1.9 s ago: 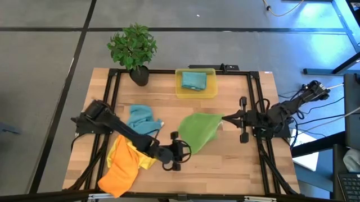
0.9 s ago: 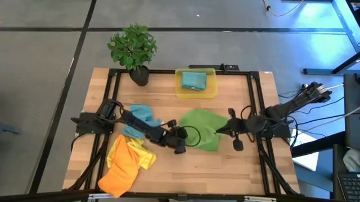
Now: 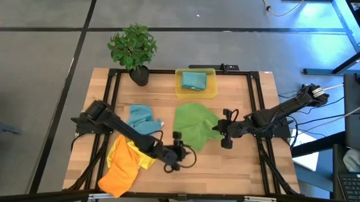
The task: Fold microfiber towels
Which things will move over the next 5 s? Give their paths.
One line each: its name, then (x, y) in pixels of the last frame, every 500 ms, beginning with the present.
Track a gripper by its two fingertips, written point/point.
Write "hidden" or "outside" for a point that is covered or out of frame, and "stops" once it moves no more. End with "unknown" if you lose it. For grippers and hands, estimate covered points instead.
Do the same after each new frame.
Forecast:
green microfiber towel: (196, 126) (196, 126) (196, 126) (196, 127) (194, 131) (191, 128) (195, 109) (197, 87) (200, 99) (198, 129) (194, 159)
robot's left gripper: (191, 147)/(190, 152) (199, 147)/(198, 153) (197, 146)/(197, 152) (196, 145)/(196, 146) (192, 152)/(192, 152) (177, 123)/(177, 123) (170, 89)/(170, 89) (173, 72)/(173, 72) (175, 93)/(175, 93) (170, 132)/(170, 132) (170, 158)/(170, 158)
robot's right gripper: (213, 129)/(213, 129) (213, 130)/(213, 130) (212, 129)/(212, 129) (212, 129)/(212, 129) (212, 132)/(212, 132) (211, 117)/(211, 117) (220, 90)/(220, 90) (227, 72)/(227, 72) (231, 85)/(231, 85) (232, 121)/(232, 121) (235, 151)/(235, 151)

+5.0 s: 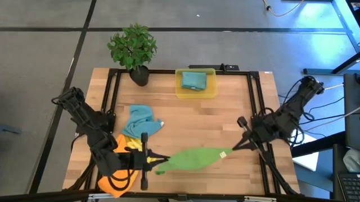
green microfiber towel: (194, 159) (197, 152) (194, 128) (191, 128) (190, 131) (192, 128) (192, 127) (191, 128) (190, 129) stops
robot's left gripper: (170, 159)/(170, 159) (169, 130)/(169, 130) (164, 106)/(164, 106) (165, 114)/(165, 114) (168, 133)/(168, 133) (170, 122)/(170, 122) (171, 115)/(171, 115) (175, 136)/(175, 136) (172, 145)/(172, 145) (172, 146)/(172, 148) (168, 154)/(168, 158)
robot's right gripper: (234, 150)/(234, 150) (231, 121)/(231, 121) (229, 104)/(229, 104) (221, 112)/(221, 112) (221, 121)/(221, 121) (219, 106)/(219, 106) (219, 106)/(219, 106) (219, 122)/(219, 122) (221, 132)/(221, 132) (223, 136)/(222, 134) (220, 136)/(219, 131)

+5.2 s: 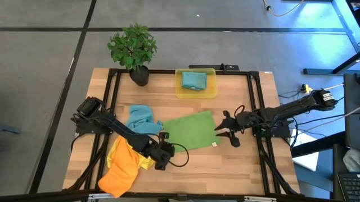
green microfiber towel: (191, 132) (191, 132) (191, 132) (191, 132) (191, 132) (191, 132) (191, 132) (191, 131) (196, 129) (199, 128) (199, 128)
robot's left gripper: (172, 150)/(172, 153) (190, 157)/(189, 160) (179, 150)/(179, 151) (171, 140)/(171, 140) (170, 139)/(170, 139) (175, 141)/(175, 141) (175, 130)/(175, 130) (169, 136)/(169, 136) (181, 149)/(181, 149) (180, 142)/(180, 142) (180, 148)/(180, 148)
robot's right gripper: (216, 136)/(214, 131) (211, 131)/(210, 126) (210, 134)/(209, 131) (203, 130)/(203, 126) (200, 130)/(200, 130) (203, 138)/(203, 138) (211, 135)/(211, 135) (213, 132)/(213, 132) (215, 121)/(215, 121) (214, 117)/(214, 117) (199, 138)/(199, 138)

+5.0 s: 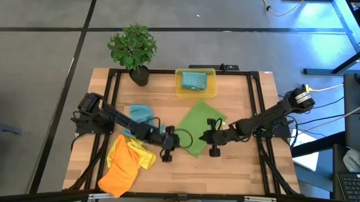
robot's left gripper: (180, 148)/(180, 148) (181, 137)/(181, 137) (179, 136)/(179, 136) (178, 137)/(178, 137) (178, 138)/(178, 138) (182, 144)/(182, 144) (184, 147)/(184, 147) stops
robot's right gripper: (199, 138)/(199, 138) (191, 152)/(191, 152) (184, 154)/(184, 153) (191, 148)/(191, 147) (195, 156)/(195, 156) (200, 154)/(200, 153) (203, 154)/(203, 153) (209, 157)/(209, 157) (213, 162)/(213, 162) (205, 159)/(205, 158) (205, 158)/(205, 158)

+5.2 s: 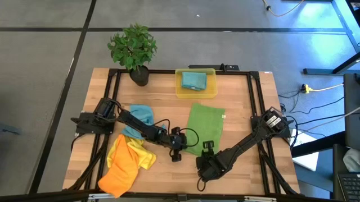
robot's right gripper: (205, 158)/(205, 157) (212, 152)/(212, 150) (219, 156)/(219, 154) (220, 154)/(220, 152) (221, 159)/(221, 158) (212, 152)/(212, 151) (210, 148)/(210, 146) (209, 151)/(209, 149) (218, 161)/(218, 159) (216, 151)/(216, 149) (203, 163)/(203, 160)

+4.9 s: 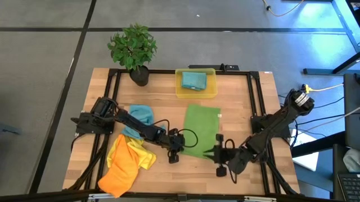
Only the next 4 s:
robot's left gripper: (183, 150)/(183, 150) (183, 152)/(183, 152) (184, 151)/(184, 151) (184, 150)/(184, 150) (184, 150)/(185, 153) (188, 151)/(187, 156) (184, 156)/(182, 161) (179, 155)/(176, 159) (181, 151)/(178, 155)
robot's right gripper: (204, 156)/(203, 154) (207, 151)/(206, 149) (207, 153)/(207, 151) (207, 153)/(207, 151) (206, 151)/(206, 149) (206, 151)/(206, 149) (209, 159)/(207, 153) (207, 164)/(206, 155) (207, 163)/(206, 155)

